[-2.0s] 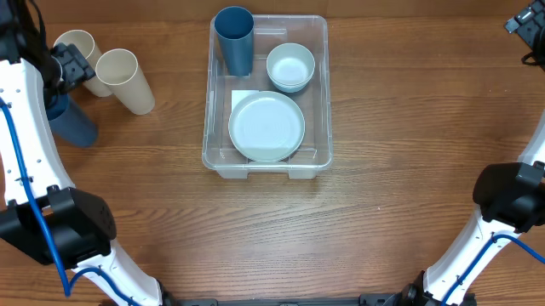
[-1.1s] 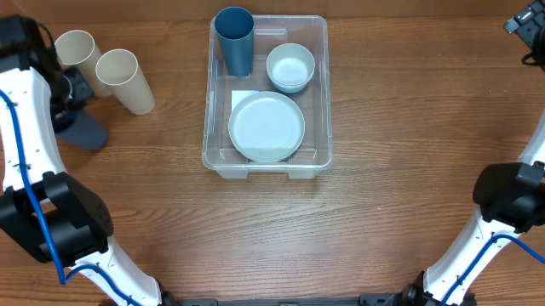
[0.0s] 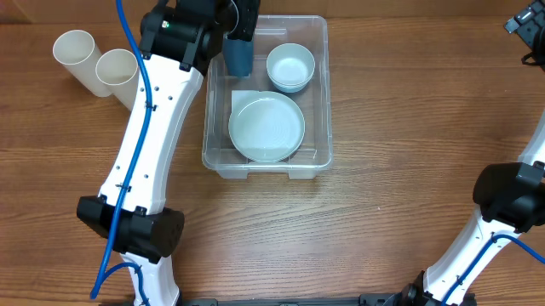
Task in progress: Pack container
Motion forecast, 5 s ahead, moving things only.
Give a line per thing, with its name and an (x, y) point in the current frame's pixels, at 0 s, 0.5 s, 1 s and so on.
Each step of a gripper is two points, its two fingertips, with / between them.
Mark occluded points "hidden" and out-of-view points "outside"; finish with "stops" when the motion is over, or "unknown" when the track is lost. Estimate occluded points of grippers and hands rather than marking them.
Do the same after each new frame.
beige cup: (125, 81) (125, 81) (125, 81) (125, 81) (124, 65) (180, 47) (228, 57) (238, 67) stops
beige cup: (84, 63) (84, 63) (84, 63) (84, 63) hidden (84, 63) (84, 63) (84, 63) (84, 63) (84, 63) (104, 47)
robot's left gripper: (240, 1)/(240, 1) (227, 2)/(246, 7) (185, 24)/(228, 27) (123, 57)/(156, 50) (151, 74)/(151, 74) (207, 21)/(207, 21) (244, 55)/(244, 55) (234, 59)/(261, 63) (126, 2)/(171, 0) (77, 32)/(108, 24) (113, 61)/(113, 61)

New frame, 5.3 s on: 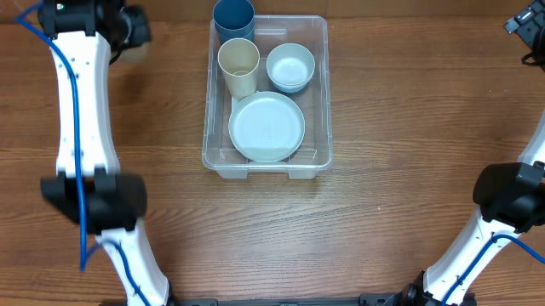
beige cup: (118, 36) hidden (238, 60) stops
robot's left gripper: (140, 33)/(140, 33) (238, 44)/(238, 44) (239, 42)/(263, 47) (188, 23)/(233, 27) (79, 40)/(131, 23) (66, 25)/(121, 5) (97, 90)/(149, 83) (123, 166)/(169, 162) (129, 183)/(175, 177) stops
robot's right gripper: (512, 29)/outside (512, 29)/outside (512, 29)/outside (512, 29)/outside (512, 29)/outside (512, 29)/outside (512, 29)/outside (512, 29)/outside (512, 29)/outside (512, 29)/outside outside/(497, 0)

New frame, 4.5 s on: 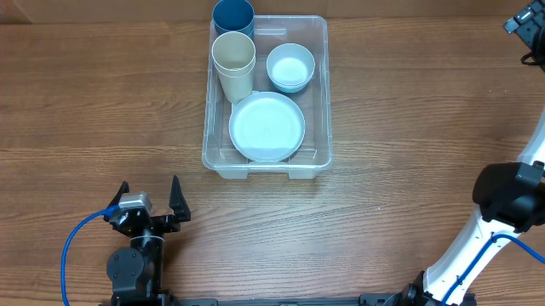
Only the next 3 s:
robot's right gripper: (511, 29)/outside outside/(494, 0) (415, 74)/(461, 88) (392, 153)/(432, 157) (386, 166)/(432, 166) stops

